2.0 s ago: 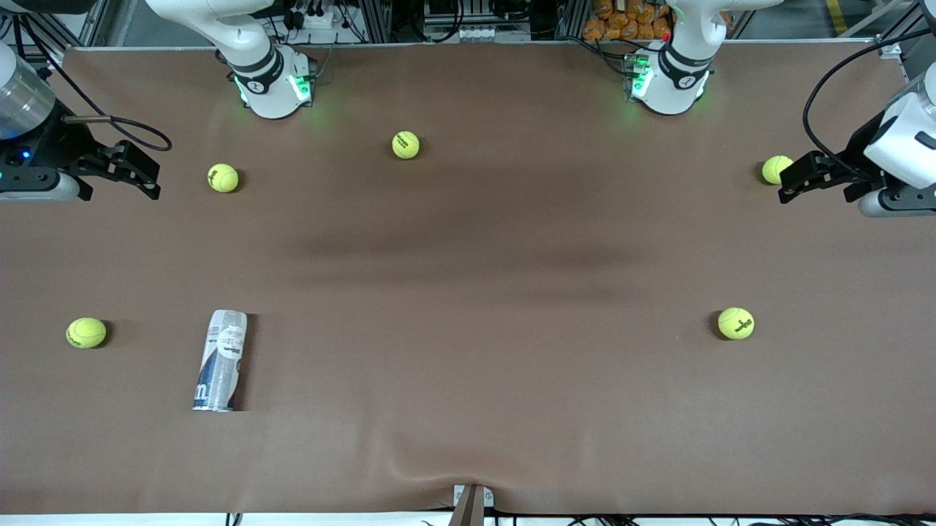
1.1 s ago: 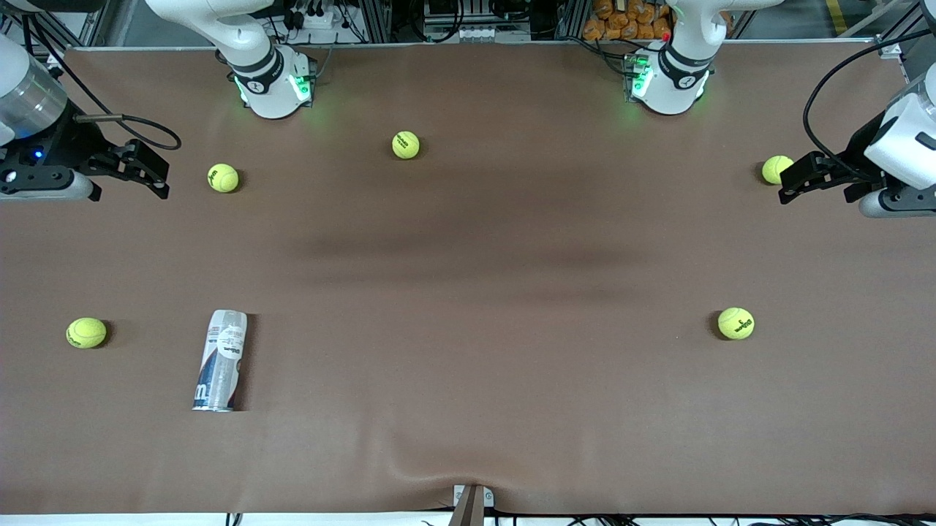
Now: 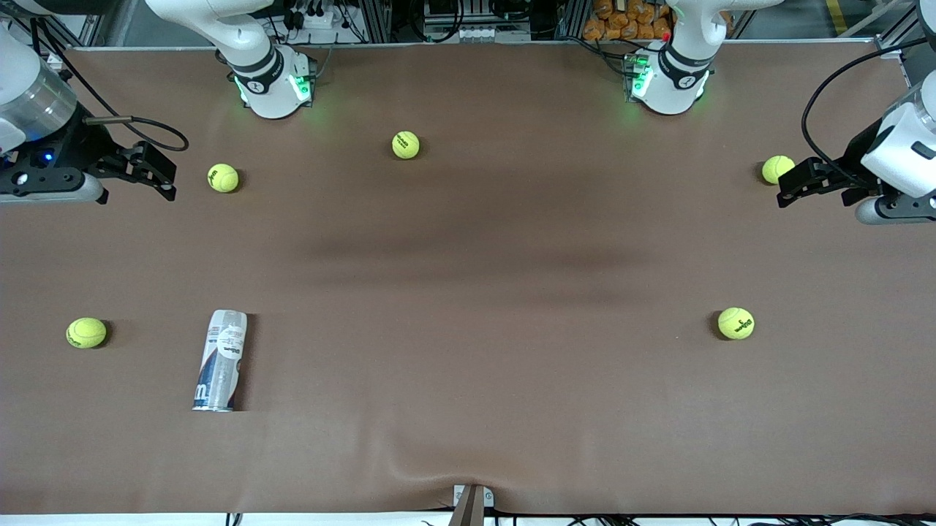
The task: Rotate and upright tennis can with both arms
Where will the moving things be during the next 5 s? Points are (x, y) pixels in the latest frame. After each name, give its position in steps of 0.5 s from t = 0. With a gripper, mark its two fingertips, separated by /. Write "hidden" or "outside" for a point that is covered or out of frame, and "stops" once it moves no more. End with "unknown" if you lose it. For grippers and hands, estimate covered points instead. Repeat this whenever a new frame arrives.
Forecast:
robot's right gripper: (108, 198)/(170, 196) (110, 201)/(173, 198) (110, 201)/(173, 198) (110, 202)/(172, 199) (111, 204)/(173, 201) (109, 204)/(171, 201) (106, 204)/(168, 202) (126, 209)/(185, 207) (173, 271)/(222, 270) (198, 319)/(241, 320) (197, 332)/(239, 333)

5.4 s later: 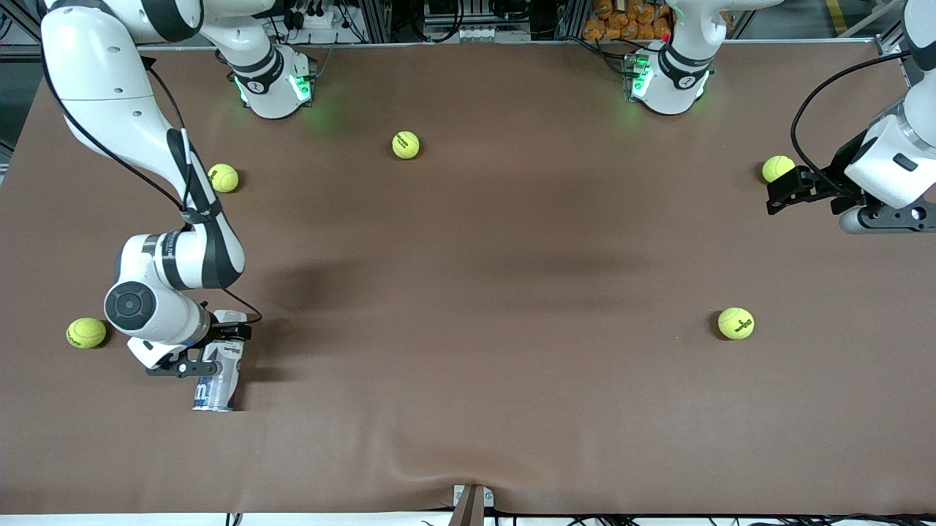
white and blue tennis can: (221, 361) (284, 353) (347, 344) (424, 329) (506, 280) (522, 272) (525, 282) (523, 273) (521, 255) (517, 231) (517, 226)
robot's left gripper: (771, 210)/(830, 209) (772, 210)/(830, 209) (769, 209)/(828, 209) (769, 210)/(827, 209) (771, 210)/(829, 209) (765, 214)/(822, 213) (743, 217)/(795, 218) (724, 238)/(758, 236) (705, 241)/(718, 238) (675, 235)/(682, 233) (665, 230)/(671, 228)
robot's right gripper: (197, 337)/(239, 337) (205, 340)/(243, 340) (252, 349)/(285, 340) (382, 316)/(406, 296) (485, 291)/(488, 270) (504, 292)/(499, 268) (520, 285)/(518, 260) (497, 250)/(508, 218) (301, 279)/(347, 248) (113, 253)/(179, 237) (63, 209)/(124, 205)

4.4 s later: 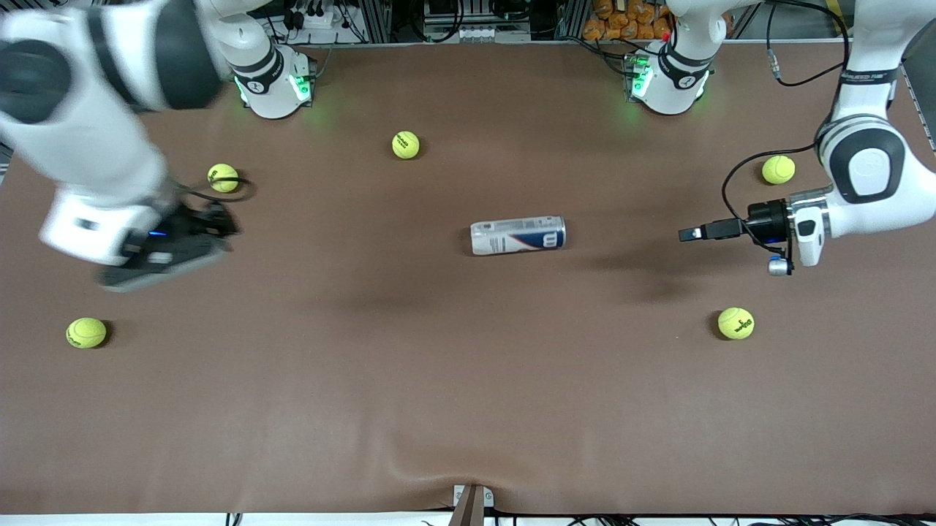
white and blue tennis can: (518, 235) (516, 223) (519, 238) (520, 250) (519, 248) (518, 236) (518, 233) (518, 236) (517, 241) (512, 243) (489, 245)
robot's left gripper: (681, 237)/(689, 235) (665, 231)/(672, 229) (661, 229)/(666, 227) (634, 232)/(639, 232) (606, 240)/(609, 239) (576, 238)/(582, 237) (569, 232)/(574, 231) (563, 227)/(569, 225) (543, 229)/(549, 228) (543, 235)/(543, 235) (511, 239)/(511, 239)
robot's right gripper: (164, 268)/(225, 247) (69, 224)/(132, 218) (43, 173)/(104, 171) (36, 161)/(99, 159) (35, 156)/(98, 154) (37, 159)/(100, 157) stops

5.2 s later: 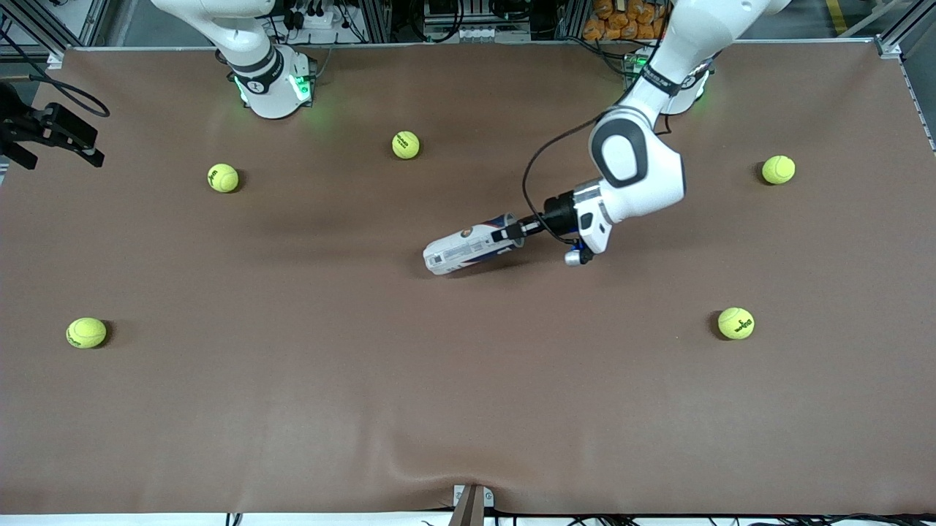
white and blue tennis can: (474, 245) (468, 239) (482, 234) (493, 219) (492, 218) (488, 221) (483, 225) stops
robot's left gripper: (494, 237)/(495, 237) (478, 235)/(479, 234) (481, 226)/(482, 225) (488, 208)/(490, 207) (478, 209)/(479, 208) (470, 217)/(472, 216) (466, 219)/(468, 218) (459, 224)/(473, 216) (447, 227)/(476, 212) (457, 230)/(496, 208) (529, 256)/(573, 234)
robot's right gripper: (37, 164)/(99, 162) (38, 163)/(100, 161) (38, 163)/(100, 161) (39, 162)/(101, 160) (45, 158)/(106, 156) (52, 156)/(112, 153) (57, 158)/(117, 155) (71, 166)/(130, 161) (78, 172)/(137, 166) (79, 173)/(139, 166) (63, 167)/(124, 162)

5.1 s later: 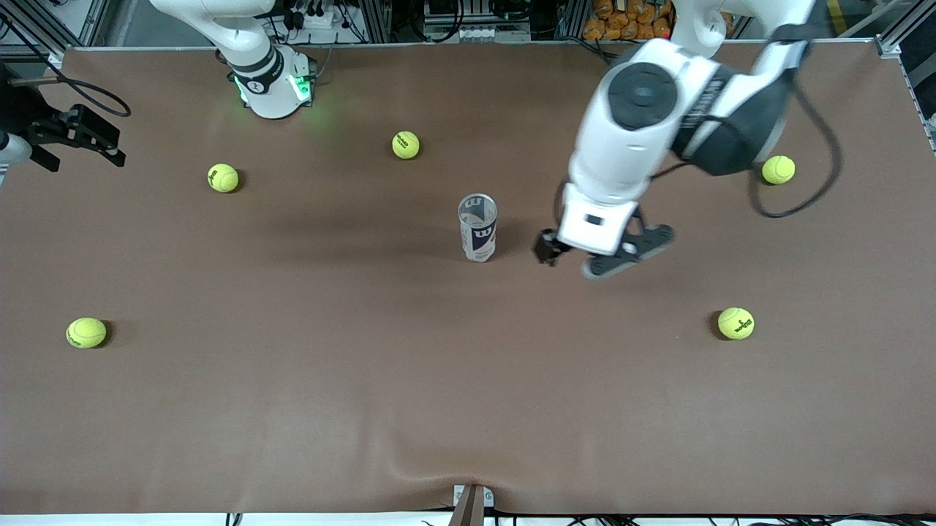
robot's left gripper: (550, 260)/(596, 239) (671, 281)/(724, 268) (698, 243)/(752, 230) (710, 230)/(764, 218) (720, 233)/(774, 221) (788, 237)/(844, 231) (812, 192)/(871, 184) (821, 180)/(881, 172) stops

